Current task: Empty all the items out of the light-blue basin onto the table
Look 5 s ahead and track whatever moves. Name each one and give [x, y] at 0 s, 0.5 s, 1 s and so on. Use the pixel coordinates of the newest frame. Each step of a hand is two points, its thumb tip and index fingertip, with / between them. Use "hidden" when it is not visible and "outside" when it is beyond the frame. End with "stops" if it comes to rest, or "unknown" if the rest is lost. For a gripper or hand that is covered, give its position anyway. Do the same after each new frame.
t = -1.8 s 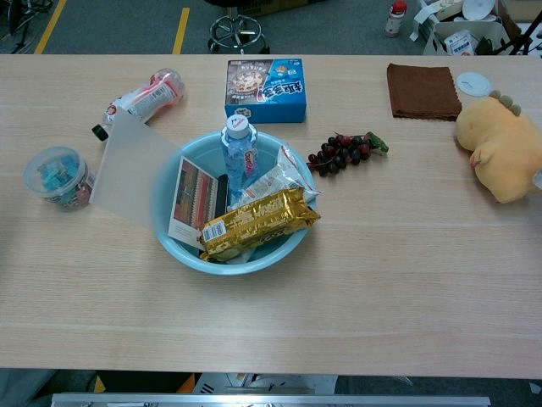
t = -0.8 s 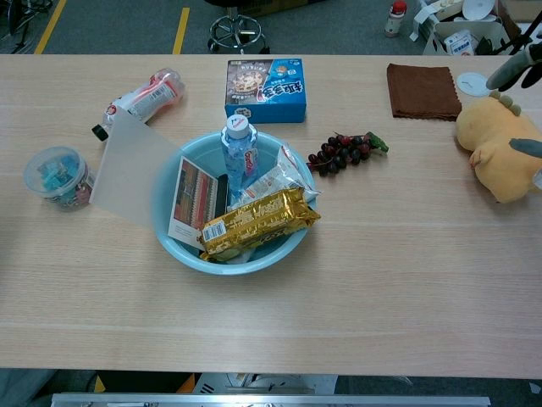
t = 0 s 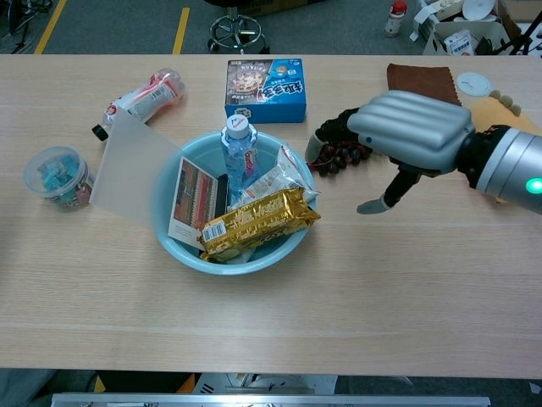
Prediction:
gold biscuit pack: [257, 223] [257, 223] [257, 223] [257, 222] [264, 209] [318, 163] [407, 154] [422, 181] [405, 201] stops
right robot hand: [358, 209]/[309, 160] [336, 221]/[291, 174] [314, 230]/[273, 188] [294, 226]/[261, 194] [297, 213]/[273, 180] [362, 171]/[336, 135] [456, 163]/[429, 126] [470, 183]/[442, 141] [467, 180]/[420, 101] [405, 178]/[354, 121] [370, 171]/[319, 118]

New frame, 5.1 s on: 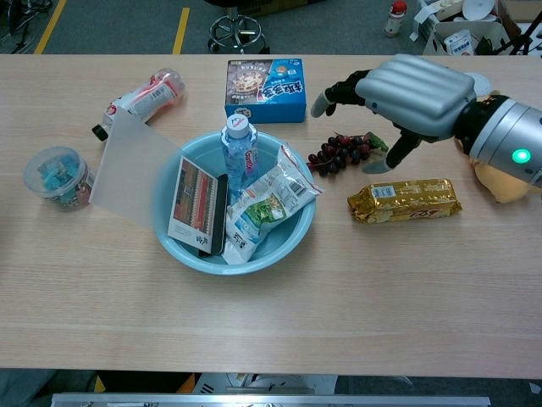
clear water bottle with white cap: [240, 159] [240, 159] [240, 159] [240, 159] [243, 160] [251, 132] [305, 74] [329, 86] [338, 92] [339, 97] [339, 97]
right robot hand: [364, 170]/[314, 115] [307, 163]/[266, 109] [264, 156]/[227, 103] [252, 165]/[218, 123] [249, 165]/[229, 130] [257, 139]/[242, 103] [312, 80]/[302, 38] [334, 93]/[327, 57] [342, 98]/[335, 66] [348, 101]/[339, 56] [348, 85]/[333, 32]

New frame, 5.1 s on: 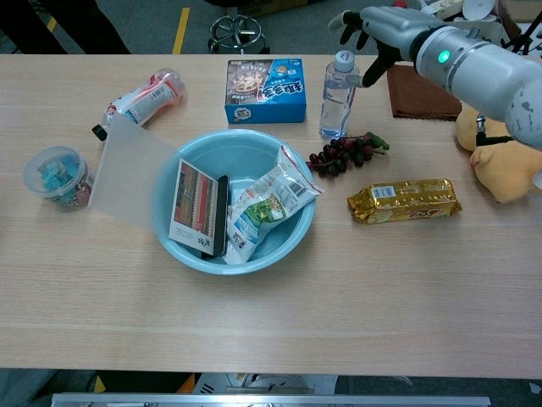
left robot hand: outside outside [0, 149]/[9, 83] [38, 153]/[80, 93] [81, 159]/[131, 110] [85, 167]/[138, 128] [103, 175]/[154, 146] [118, 177]/[150, 161] [127, 181]/[147, 173] [131, 183]/[134, 178] [132, 179]/[127, 174]
right robot hand: [347, 80]/[330, 26] [413, 47]/[402, 0] [499, 27]/[500, 0] [517, 28]/[521, 0] [533, 27]/[538, 0] outside outside outside outside outside outside

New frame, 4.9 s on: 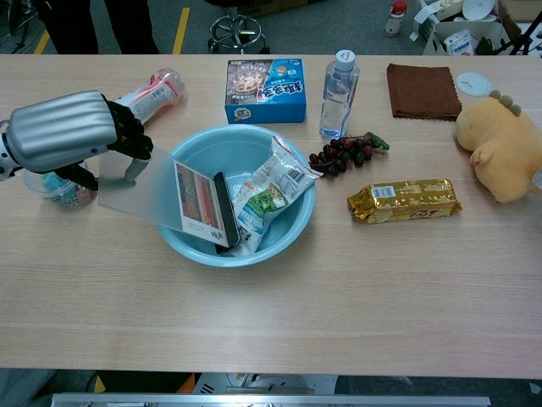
translucent sign holder with black base: [164, 188] [169, 170] [157, 130] [120, 96] [87, 94] [64, 96] [42, 110] [48, 129] [58, 135] [73, 121] [71, 120]
left robot hand: [134, 182]/[129, 178] [127, 166]/[121, 158] [105, 126]/[98, 114] [84, 92]/[74, 82] [61, 93]/[51, 84] [30, 95]/[17, 86] [6, 107]/[2, 93] [7, 120]/[10, 106] [11, 119]/[25, 103] [19, 95]/[40, 70] [12, 77]/[38, 38]

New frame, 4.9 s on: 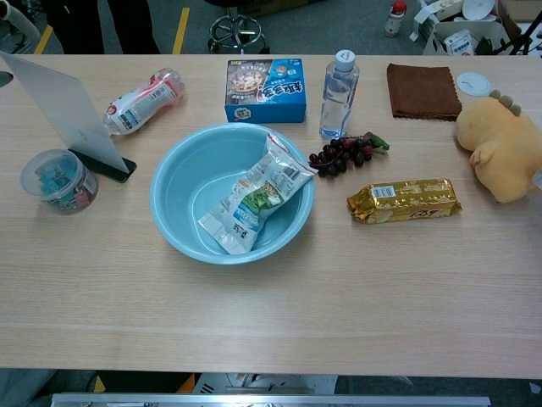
white and green snack bag: [258, 196] [258, 196] [258, 196] [258, 196] [258, 196] [258, 196] [258, 196] [258, 196] [267, 196] [282, 196] [287, 197]
light-blue basin: [232, 193] [232, 193] [232, 193] [232, 193] [232, 193] [232, 193] [232, 193] [232, 193] [244, 195] [263, 198] [270, 198]
left robot hand: [12, 77]/[38, 38] outside outside outside outside [57, 230]/[93, 205] [77, 224]/[113, 195] [99, 218]/[133, 189] [130, 223]/[158, 199] [151, 227]/[184, 199] [105, 189]/[140, 149]
right robot hand: outside [506, 80]/[470, 0] [446, 108]/[403, 36] [393, 125]/[347, 59] [398, 114]/[354, 44] [417, 99]/[377, 23] [435, 92]/[397, 15] [445, 91]/[410, 13] [454, 89]/[421, 10] [457, 92]/[423, 15] [418, 120]/[372, 48]

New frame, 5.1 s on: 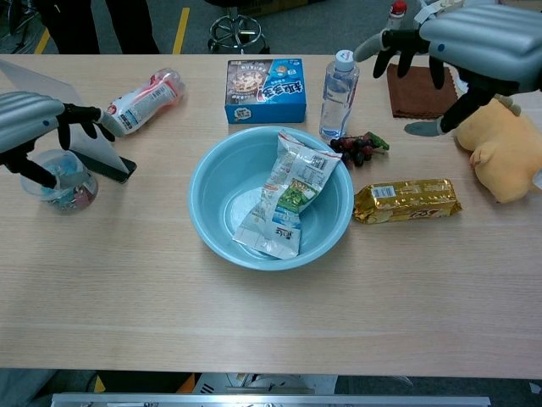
white and green snack bag: [287, 197] [287, 197] [287, 197] [287, 197] [286, 198] [279, 199] [273, 189] [282, 145] [332, 85] [399, 104] [401, 155]
left robot hand: [88, 176]/[122, 134] [16, 151]/[47, 101] [0, 153]/[26, 102] [0, 158]/[18, 107] [0, 158]/[14, 108] [0, 157]/[13, 106] [0, 155]/[10, 104] [0, 151]/[7, 99] [0, 148]/[8, 96] [0, 148]/[16, 96] [0, 135]/[6, 82]
right robot hand: [406, 128]/[356, 58] [336, 169]/[272, 109] [303, 191]/[233, 150] [303, 203]/[248, 173] [298, 211]/[253, 189] [289, 211]/[252, 194] [287, 198]/[252, 179] [301, 151]/[269, 125] [353, 89]/[327, 53] [421, 108]/[394, 75] [457, 109]/[417, 48]

